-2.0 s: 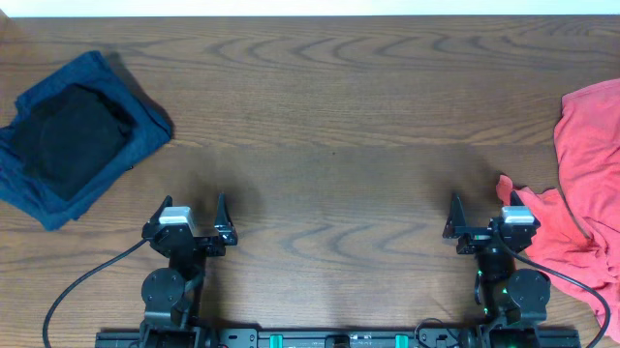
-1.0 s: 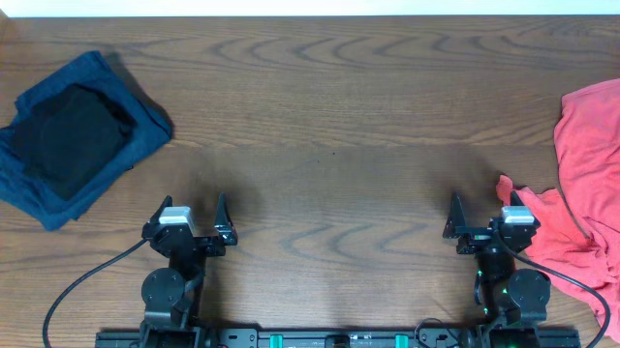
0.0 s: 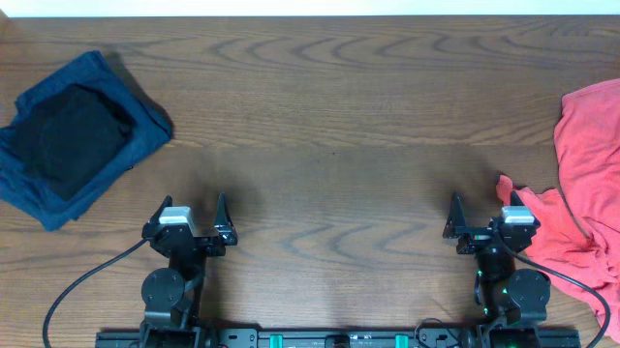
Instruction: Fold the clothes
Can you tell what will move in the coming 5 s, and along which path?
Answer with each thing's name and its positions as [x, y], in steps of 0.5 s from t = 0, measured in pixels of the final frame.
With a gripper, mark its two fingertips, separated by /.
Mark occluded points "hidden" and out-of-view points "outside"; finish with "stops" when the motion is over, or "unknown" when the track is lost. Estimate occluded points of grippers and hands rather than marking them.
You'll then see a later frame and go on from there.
red soccer T-shirt: [589, 203] [589, 203] [589, 203] [589, 203] [589, 203] [587, 203] [562, 197] [537, 190] [511, 184] [491, 178] [471, 172]
robot's left gripper: [176, 198]/[224, 197] [176, 198]/[224, 197] [182, 208]/[228, 206] [180, 210]/[228, 205] [195, 212]/[240, 208] [195, 212]/[240, 208] [195, 203]/[240, 199] [203, 199]/[247, 195] [254, 189]/[290, 184] [337, 182]/[368, 182] [327, 139]/[328, 139]
robot's right gripper: [454, 194]/[508, 193] [453, 194]/[507, 193] [454, 200]/[505, 203] [461, 201]/[513, 208] [495, 206]/[543, 227] [516, 233]/[517, 233] [379, 165]/[379, 165] [371, 165]/[406, 161] [470, 187]/[513, 207] [473, 196]/[517, 218] [471, 203]/[515, 225]

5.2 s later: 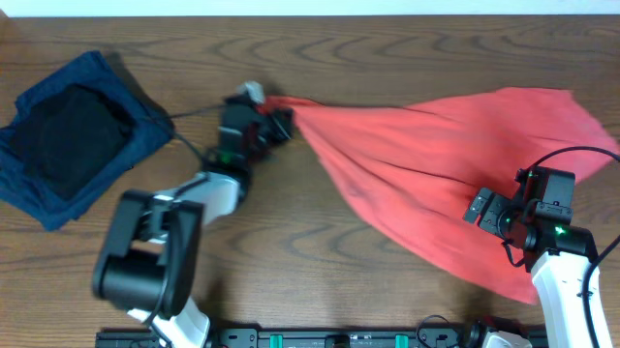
red soccer T-shirt: [463, 169] [418, 160] [416, 160] [395, 158] [354, 155] [354, 155] [347, 164] [344, 167] [341, 169] [339, 171] [347, 144]
robot's left gripper: [286, 105]/[287, 105] [281, 183]/[304, 159] [331, 210]/[359, 206] [271, 163]/[272, 163] [249, 215]/[272, 203] [293, 234]/[304, 229] [273, 245]/[274, 244] [258, 234]/[259, 233] [258, 234]/[258, 233] [249, 228]/[249, 228] [193, 147]/[194, 147]
robot's right gripper: [471, 203]/[515, 225] [471, 203]/[515, 225] [471, 203]/[515, 225] [471, 204]/[515, 225] [471, 204]/[515, 225] [471, 204]/[515, 225] [471, 212]/[513, 234] [466, 226]/[501, 255] [483, 220]/[501, 237] [505, 220]/[505, 220] [581, 159]/[581, 159]

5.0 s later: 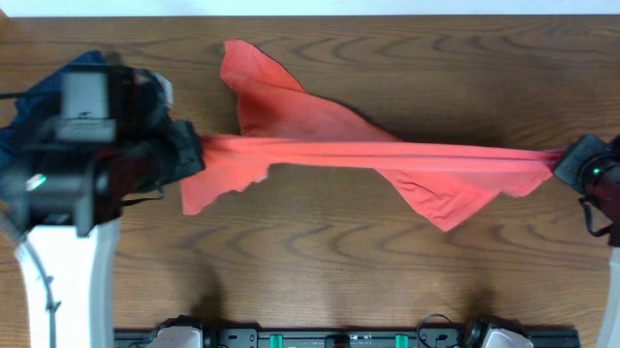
red soccer T-shirt: [347, 144] [380, 159] [386, 114] [380, 126] [396, 149] [409, 167] [409, 167] [408, 167] [392, 166] [390, 169] [393, 172]
robot's left gripper: [193, 147]/[194, 147] [166, 111]/[167, 111] [208, 18]/[209, 18] [235, 125]/[236, 125] [303, 208]/[304, 209] [363, 234]/[389, 235] [304, 236]/[333, 238] [302, 220]/[327, 221] [236, 187]/[236, 187] [225, 191]/[235, 188] [262, 212]/[287, 205]
robot's right gripper: [581, 159]/[581, 159] outside [593, 63]/[593, 63] [596, 139]/[596, 139] [584, 190]/[584, 190] [586, 190]/[586, 190] [586, 187]/[586, 187] [585, 187]/[585, 187] [580, 186]/[581, 186] stops

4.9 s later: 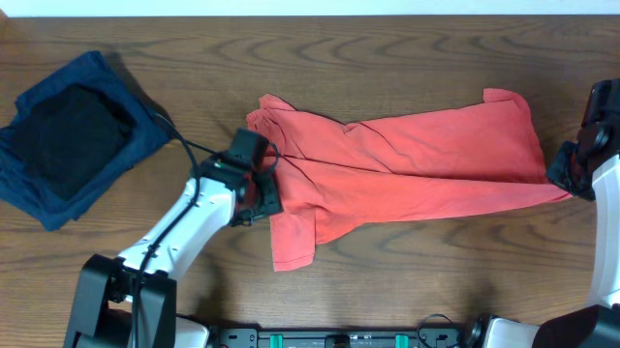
red soccer T-shirt: [393, 172] [395, 173] [399, 174] [397, 176] [391, 180] [390, 181] [390, 181] [392, 176] [400, 160] [402, 159] [396, 163]
robot's left gripper: [255, 210]/[280, 203] [270, 209]/[292, 204] [286, 204]/[290, 203] [280, 227]/[281, 227] [268, 230]/[269, 230] [268, 230]/[269, 230] [268, 230]/[269, 230] [269, 210]/[270, 210] [249, 166]/[250, 166] [168, 108]/[169, 108] [207, 66]/[208, 66]
robot's right gripper: [579, 185]/[582, 187] [579, 185]/[582, 187] [577, 186]/[584, 189] [558, 198]/[580, 211] [544, 204]/[560, 219] [539, 193]/[553, 209] [532, 208]/[533, 211] [561, 187]/[561, 187] [587, 182]/[587, 182] outside outside

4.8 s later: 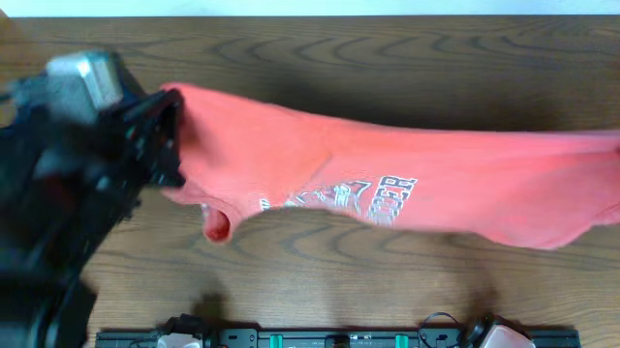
red soccer T-shirt: [392, 172] [403, 145] [373, 15] [418, 106] [424, 129] [424, 129] [424, 129] [417, 143] [407, 153] [411, 145] [415, 137]
robot's left gripper: [178, 97]/[179, 97] [244, 19]/[244, 19] outside [213, 136]/[214, 135] [277, 204]/[280, 203] [315, 201]/[337, 200] [329, 199]/[345, 197] [291, 215]/[292, 215] [262, 230]/[263, 230] [273, 183]/[274, 183] [286, 135]/[287, 135]
robot's right gripper: outside [589, 48]/[589, 48] outside [599, 139]/[599, 139] [574, 205]/[574, 205] [573, 205]/[573, 205] [573, 204]/[573, 204] [573, 208]/[573, 208] [570, 229]/[570, 229] [568, 211]/[569, 211] [571, 179]/[572, 180]

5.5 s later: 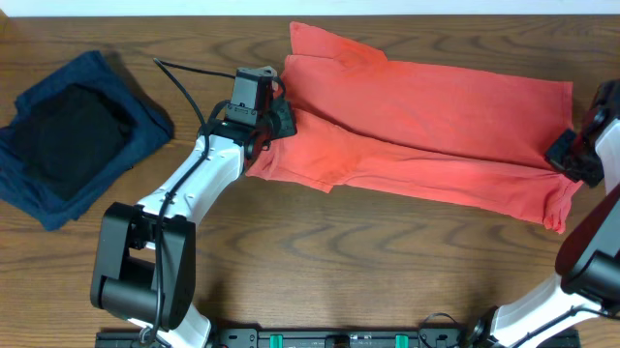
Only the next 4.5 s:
robot's left gripper: [289, 114]/[290, 113] [275, 121]/[293, 118] [272, 156]/[290, 153] [275, 151]/[293, 149] [282, 150]/[282, 150] stops
robot's right gripper: [565, 172]/[567, 173] [553, 172]/[567, 182] [534, 200]/[546, 208] [527, 209]/[539, 218] [538, 211]/[549, 218] [552, 199]/[558, 203] [532, 192]/[544, 199] [555, 216]/[570, 227] [579, 218]/[595, 230] [578, 201]/[593, 215]

